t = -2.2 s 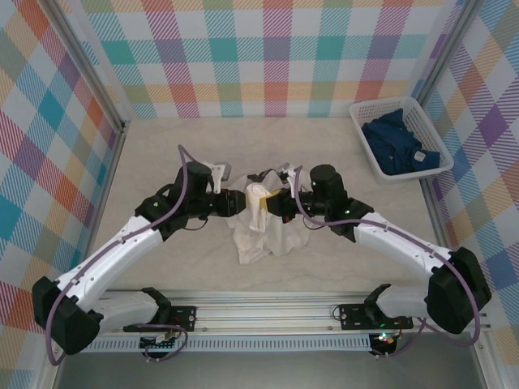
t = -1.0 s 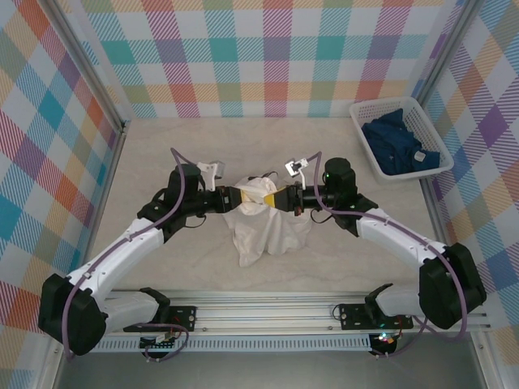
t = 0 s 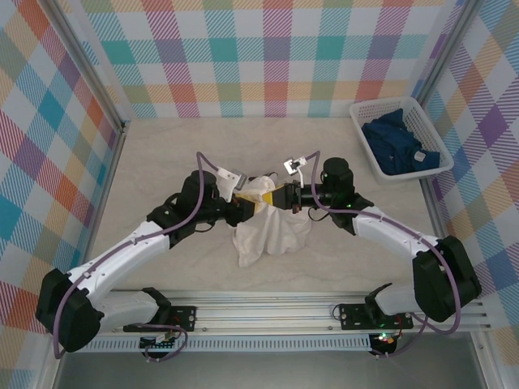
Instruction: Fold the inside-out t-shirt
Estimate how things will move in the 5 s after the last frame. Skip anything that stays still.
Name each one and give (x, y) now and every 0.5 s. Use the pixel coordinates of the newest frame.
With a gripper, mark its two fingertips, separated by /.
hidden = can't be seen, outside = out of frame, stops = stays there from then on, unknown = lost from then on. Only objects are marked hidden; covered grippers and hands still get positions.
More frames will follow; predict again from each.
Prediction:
robot's left gripper: (251, 203)/(256, 206) (256, 211)/(263, 216) (251, 200)/(258, 206) (256, 195)/(263, 199) (256, 193)/(256, 193) (250, 202)/(251, 203) (246, 206)/(246, 206) (243, 207)/(243, 207) (243, 207)/(243, 207) (243, 207)/(243, 207) (234, 202)/(234, 202)
robot's right gripper: (264, 197)/(264, 197) (264, 197)/(264, 196) (264, 197)/(264, 197) (264, 196)/(265, 196) (269, 198)/(270, 197) (274, 205)/(281, 198) (278, 198)/(288, 187) (262, 197)/(269, 193) (264, 202)/(271, 199) (268, 204)/(271, 202) (271, 186)/(271, 186)

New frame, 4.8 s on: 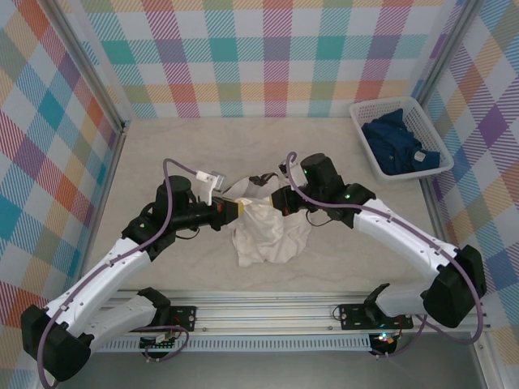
robot's left gripper: (242, 206)/(242, 206) (219, 201)/(228, 202) (218, 210)/(239, 213) (220, 186)/(223, 186) (236, 186)/(236, 186) (248, 208)/(248, 208) (245, 202)/(245, 202) (245, 202)/(245, 202) (245, 201)/(245, 201) (244, 200)/(244, 200) (239, 204)/(239, 204)
robot's right gripper: (272, 198)/(272, 198) (261, 179)/(261, 179) (255, 177)/(255, 177) (258, 179)/(259, 179) (277, 179)/(277, 179) (279, 173)/(279, 173) (280, 203)/(289, 199) (261, 206)/(270, 206) (254, 205)/(263, 206) (265, 199)/(266, 198) (280, 192)/(280, 192)

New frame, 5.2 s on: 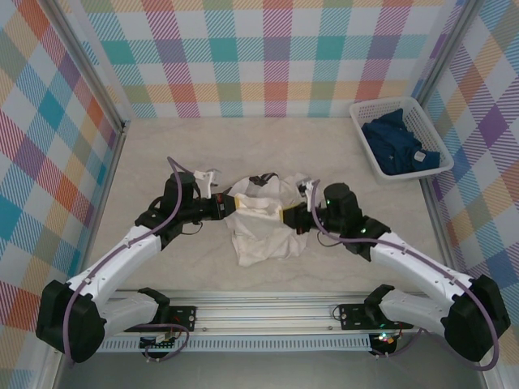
white t-shirt: (270, 216) (270, 216) (270, 216) (270, 217) (270, 217) (270, 217) (270, 217) (270, 217) (270, 217) (269, 216) (253, 211)
robot's left gripper: (237, 202)/(237, 202) (241, 203)/(241, 203) (241, 203)/(241, 203) (239, 203)/(239, 203) (246, 208)/(255, 209) (264, 208)/(270, 209) (265, 211)/(271, 212) (272, 208)/(273, 208) (250, 203)/(250, 203) (241, 190)/(241, 190) (191, 157)/(192, 157)
robot's right gripper: (280, 212)/(281, 211) (271, 214)/(282, 206) (258, 224)/(266, 213) (276, 197)/(276, 197) (284, 194)/(284, 194) (283, 194)/(283, 194) (283, 194)/(283, 194) (284, 196)/(284, 196) (292, 190)/(292, 190) (279, 181)/(282, 181) (294, 168)/(308, 167)

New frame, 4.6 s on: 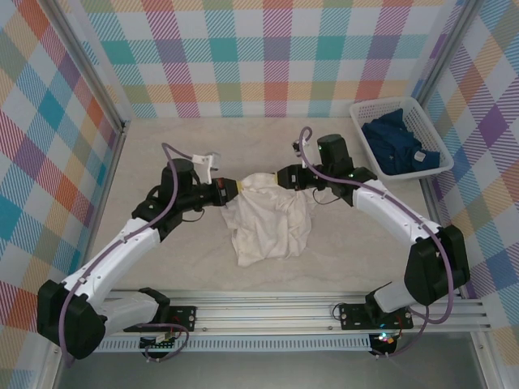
white t-shirt: (268, 215) (249, 210) (246, 207) (245, 210) (245, 214) (245, 216) (240, 209) (238, 202) (245, 209) stops
robot's left gripper: (239, 185)/(239, 185) (189, 159)/(189, 159) (163, 159)/(163, 159) (126, 137)/(126, 137) (151, 180)/(151, 180) (158, 192)/(158, 192) (152, 182)/(152, 182) (142, 171)/(143, 171) (147, 190)/(147, 189) stops
robot's right gripper: (276, 177)/(282, 176) (294, 175)/(309, 174) (314, 178)/(315, 178) (336, 176)/(337, 176) (310, 227)/(324, 226) (291, 208)/(304, 207) (303, 203)/(303, 203) (313, 211)/(320, 210) (314, 220)/(327, 220) (308, 212)/(314, 212) (311, 219)/(311, 219)

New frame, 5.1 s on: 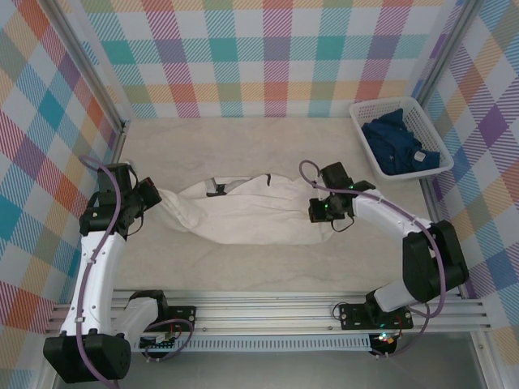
robot's left gripper: (151, 191)/(151, 191) (149, 165)/(149, 164) (152, 166)/(152, 166) (152, 166)/(152, 166) (139, 167)/(139, 167) (140, 182)/(141, 182) (142, 185)/(142, 185) (145, 185)/(145, 185) stops
robot's right gripper: (312, 215)/(313, 215) (308, 155)/(313, 154) (320, 214)/(335, 215) (319, 194)/(319, 194) (327, 201)/(327, 201) (317, 243)/(317, 243) (313, 252)/(323, 254) (310, 249)/(320, 250) (308, 253)/(319, 255) (312, 254)/(314, 254) (315, 245)/(317, 245)

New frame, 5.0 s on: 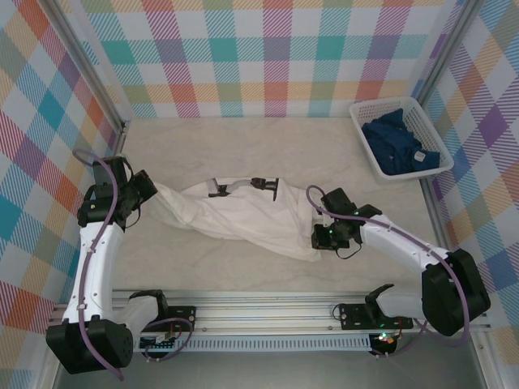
white t-shirt: (247, 214) (247, 215) (247, 215) (248, 213) (241, 184) (235, 156) (231, 174) (235, 189) (226, 199) (219, 206) (224, 200)
robot's left gripper: (147, 184)/(147, 184) (147, 184)/(147, 184) (147, 184)/(147, 184) (147, 185)/(148, 185) (118, 145)/(118, 144) (3, 78)/(4, 78) (41, 45)/(42, 45) (148, 109)/(161, 101) (161, 146)/(175, 131) (171, 214)/(187, 199) (182, 208)/(199, 195)
robot's right gripper: (315, 245)/(317, 245) (312, 247)/(320, 247) (314, 253)/(325, 253) (316, 250)/(316, 250) (351, 150)/(351, 150) (430, 107)/(430, 107) (407, 74)/(407, 74) (327, 96)/(337, 95) (311, 162)/(327, 161) (295, 205)/(308, 208) (303, 181)/(316, 185)

